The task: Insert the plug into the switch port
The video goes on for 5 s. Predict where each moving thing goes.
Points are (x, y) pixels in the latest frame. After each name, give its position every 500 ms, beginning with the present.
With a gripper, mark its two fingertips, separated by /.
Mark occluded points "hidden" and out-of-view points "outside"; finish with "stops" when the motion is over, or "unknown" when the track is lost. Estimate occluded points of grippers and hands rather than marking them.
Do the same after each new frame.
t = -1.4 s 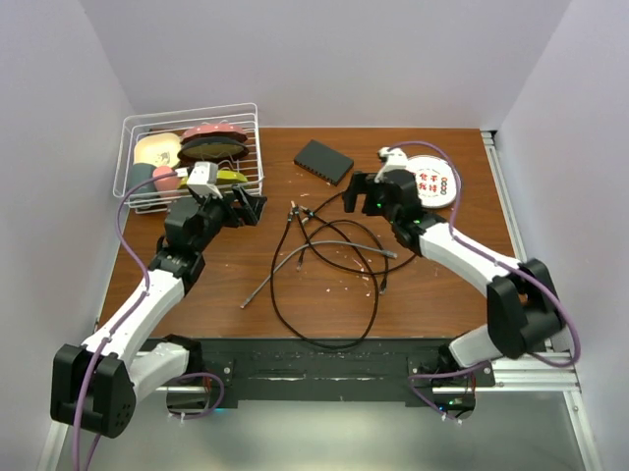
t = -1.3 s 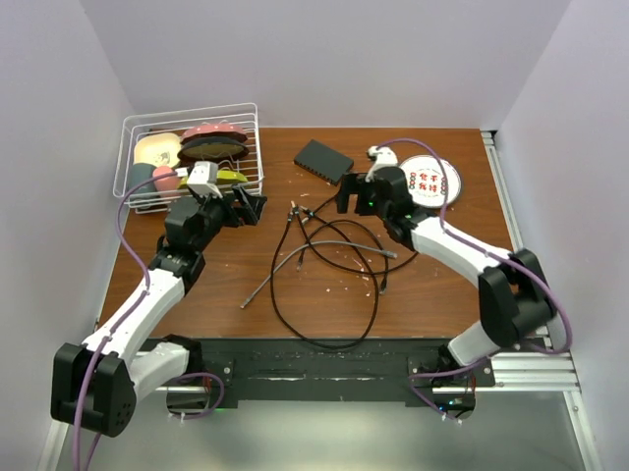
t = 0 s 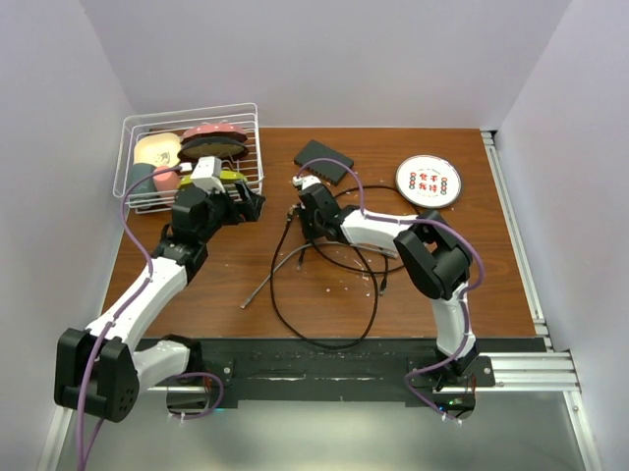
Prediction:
black cable with plugs: (356, 235) (354, 236) (353, 237) (352, 237) (352, 238) (351, 240) (349, 245) (348, 246) (348, 247) (348, 248) (360, 247)
robot's left gripper: (232, 198)/(262, 197) (239, 198)/(267, 197) (260, 200)/(280, 201) (259, 203)/(280, 203) (274, 204)/(279, 204) (286, 205)/(286, 205) (285, 205)/(285, 206) (286, 207)/(286, 208) (286, 208)/(286, 209) (285, 207)/(286, 209) (260, 180)/(279, 188)
robot's right gripper: (305, 231)/(306, 231) (292, 221)/(293, 221) (287, 236)/(288, 235) (288, 232)/(289, 231) (289, 232)/(290, 231) (281, 235)/(299, 224) (284, 225)/(297, 216) (281, 224)/(289, 217) (285, 222)/(290, 217) (286, 220)/(287, 219) (312, 203)/(313, 202)

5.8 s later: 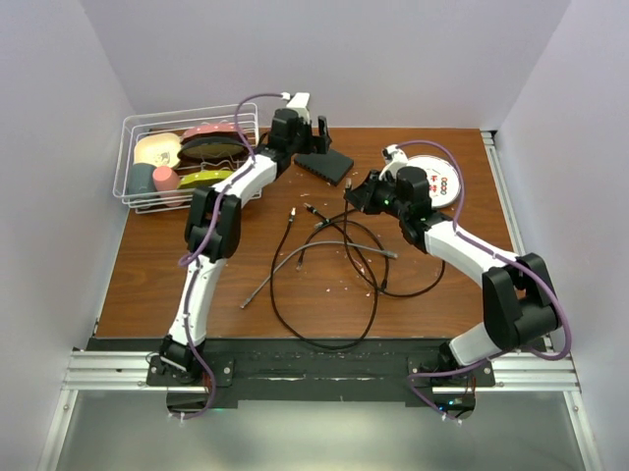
black network switch: (323, 162) (323, 162) (323, 162) (323, 162) (324, 162) (328, 164) (338, 171) (340, 172) (340, 173) (338, 179) (336, 188)
robot's left gripper: (302, 137)/(329, 140) (314, 134)/(339, 143) (316, 144)/(339, 153) (312, 154)/(335, 164) (298, 154)/(324, 160) (296, 153)/(318, 155) (311, 180)/(329, 184) (313, 140)/(337, 147) (335, 154)/(358, 165) (334, 163)/(354, 175) (325, 173)/(347, 182)
robot's right gripper: (346, 196)/(348, 196) (345, 197)/(347, 197) (344, 200)/(346, 200) (347, 199)/(348, 199) (348, 203)/(349, 202) (348, 207)/(350, 207) (348, 208)/(350, 208) (348, 209)/(350, 209) (350, 214)/(352, 214) (354, 213)/(356, 212) (357, 218)/(359, 218)

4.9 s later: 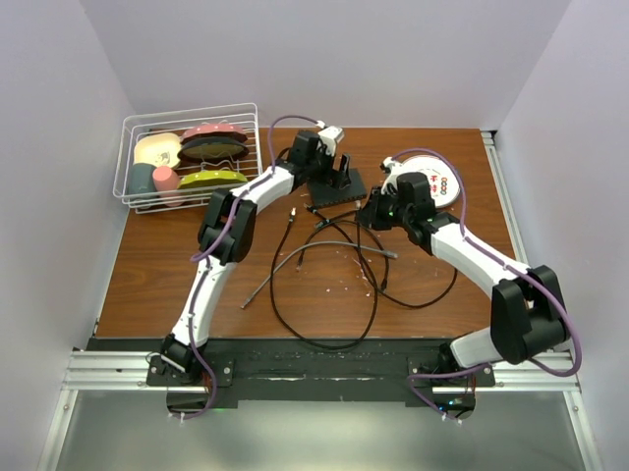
black network switch: (336, 187) (336, 191) (335, 194) (336, 194) (332, 195) (322, 197) (304, 201) (288, 207) (285, 209) (281, 211) (277, 215)
black cable with plugs: (323, 278) (323, 278) (323, 279) (324, 280) (325, 281) (326, 284) (329, 292) stops
black cable with plugs: (381, 252) (381, 255) (380, 252) (378, 241) (376, 230) (370, 225) (362, 222) (359, 222) (359, 220) (356, 220) (353, 222)
robot's left gripper: (326, 172)/(348, 181) (320, 181)/(341, 188) (311, 193)/(333, 200) (292, 198)/(317, 204) (280, 208)/(307, 213) (274, 216)/(301, 218) (271, 216)/(297, 218) (265, 235)/(292, 236) (245, 222)/(274, 221) (242, 218)/(271, 217) (238, 235)/(267, 232)
robot's right gripper: (357, 218)/(359, 218) (357, 223)/(359, 223) (354, 224)/(356, 224) (363, 189)/(365, 189) (367, 180)/(369, 180) (346, 186)/(348, 186) (323, 193)/(325, 193) (310, 197)/(312, 196) (315, 177)/(317, 176) (312, 187)/(314, 187) (295, 195)/(296, 194)

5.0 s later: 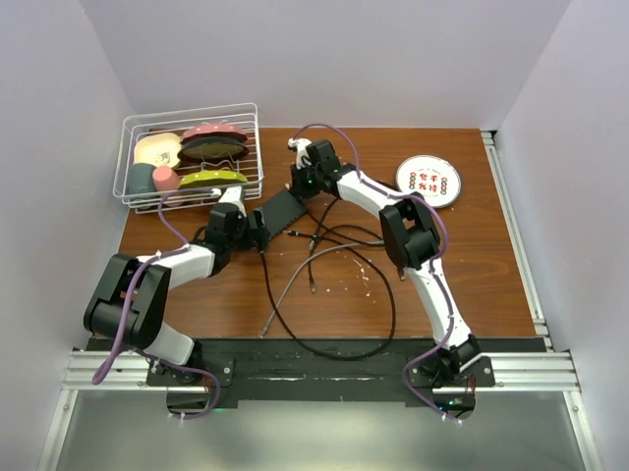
black network switch: (276, 215) (264, 225) stops
black cable with plugs: (353, 222) (351, 226) (352, 226) (349, 241) (348, 243) (347, 247) stops
robot's left gripper: (238, 236)/(267, 233) (226, 229)/(256, 224) (217, 219)/(247, 214) (227, 224)/(255, 221) (231, 225)/(256, 222) (236, 226)/(256, 224) (231, 220)/(256, 217) (235, 218)/(259, 216) (236, 219)/(260, 216) stops
robot's right gripper: (292, 196)/(294, 195) (291, 205)/(292, 205) (287, 204)/(288, 203) (281, 254)/(282, 252) (278, 262)/(280, 260) (281, 263)/(283, 261) (280, 259)/(282, 258) (278, 258)/(280, 257) stops

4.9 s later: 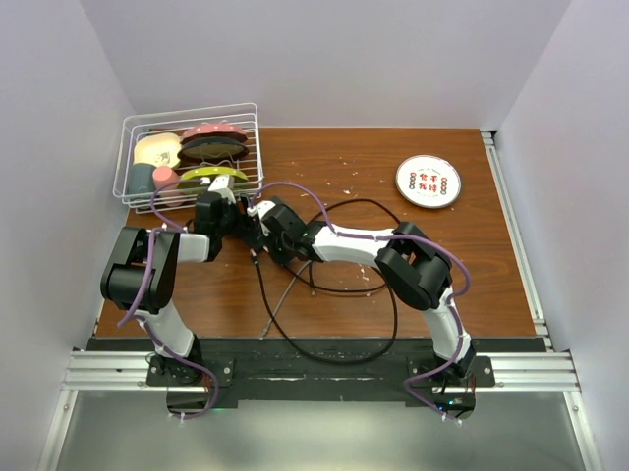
robot's left gripper: (239, 218)/(260, 216) (243, 217)/(261, 216) (245, 216)/(262, 215) (246, 216)/(262, 215) (250, 214)/(263, 214) (251, 213)/(264, 213) (251, 212)/(264, 212) (249, 215)/(266, 215) (229, 222)/(253, 219) (214, 186)/(242, 183) (217, 193)/(244, 190)
robot's right gripper: (274, 257)/(275, 256) (275, 256)/(276, 255) (274, 255)/(276, 254) (274, 254)/(275, 252) (273, 253)/(275, 252) (273, 252)/(275, 250) (271, 250)/(273, 249) (269, 251)/(274, 247) (262, 245)/(279, 233) (258, 247)/(284, 229) (255, 277)/(274, 263)

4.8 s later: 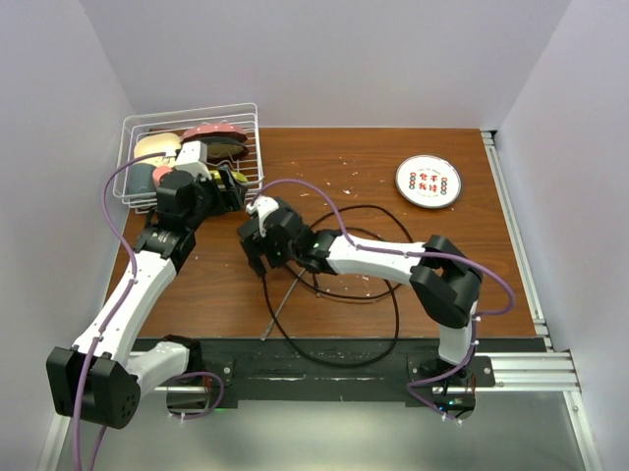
black cable with plugs: (329, 301) (330, 301) (344, 297) (372, 278) (406, 249) (374, 261) (362, 265) (365, 267) (362, 269) (360, 261) (358, 253)
robot's left gripper: (217, 191)/(244, 187) (214, 192)/(242, 189) (212, 193)/(240, 189) (216, 198)/(244, 195) (235, 196)/(260, 196) (291, 197)/(300, 216) (265, 189)/(279, 205) (274, 197)/(282, 213) (282, 213)/(283, 217) (279, 205)/(279, 206) (265, 194)/(266, 194)
robot's right gripper: (252, 264)/(275, 246) (256, 274)/(268, 266) (265, 271)/(265, 271) (328, 194)/(328, 194) (539, 125)/(539, 125) (335, 157)/(335, 157) (313, 210)/(313, 210) (298, 232)/(298, 232) (294, 230)/(294, 230) (292, 230)/(302, 208) (274, 224)/(295, 201)

